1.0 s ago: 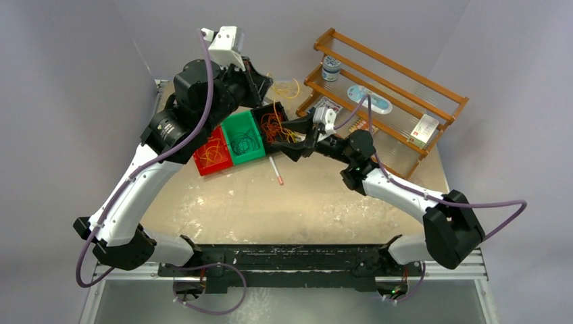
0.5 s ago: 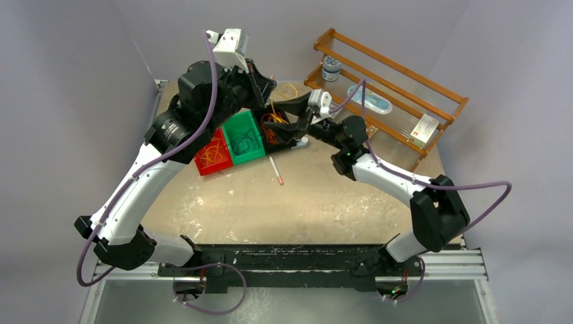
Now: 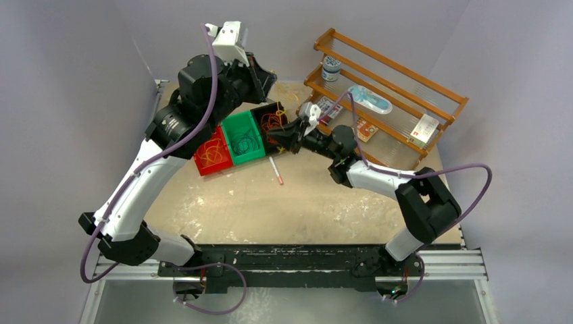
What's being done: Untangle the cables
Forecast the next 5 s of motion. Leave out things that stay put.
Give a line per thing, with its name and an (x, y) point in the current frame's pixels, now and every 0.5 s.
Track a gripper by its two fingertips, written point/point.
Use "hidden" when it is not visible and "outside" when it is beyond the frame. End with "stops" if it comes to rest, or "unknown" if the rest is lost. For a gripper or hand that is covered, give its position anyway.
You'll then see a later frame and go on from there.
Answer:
yellow cable: (281, 109) (276, 100) (266, 110) (252, 133) (233, 143) (228, 143) (224, 150) (213, 150) stops
robot's left gripper: (274, 75)/(275, 75) (268, 57)/(269, 57) (256, 50)/(257, 50) (225, 99)/(226, 99) (192, 127)/(193, 126) (197, 133)/(198, 132) (180, 139)/(192, 128) (156, 141)/(170, 128) (155, 148)/(170, 135) (159, 150)/(174, 138) (177, 149)/(192, 140)
robot's right gripper: (267, 133)/(268, 130) (275, 165)/(275, 164) (277, 171)/(277, 171) (267, 129)/(267, 129) (244, 119)/(244, 119) (227, 115)/(227, 115) (218, 125)/(218, 125) (195, 125)/(195, 125) (196, 141)/(198, 139) (195, 136)/(202, 127) (238, 129)/(245, 123)

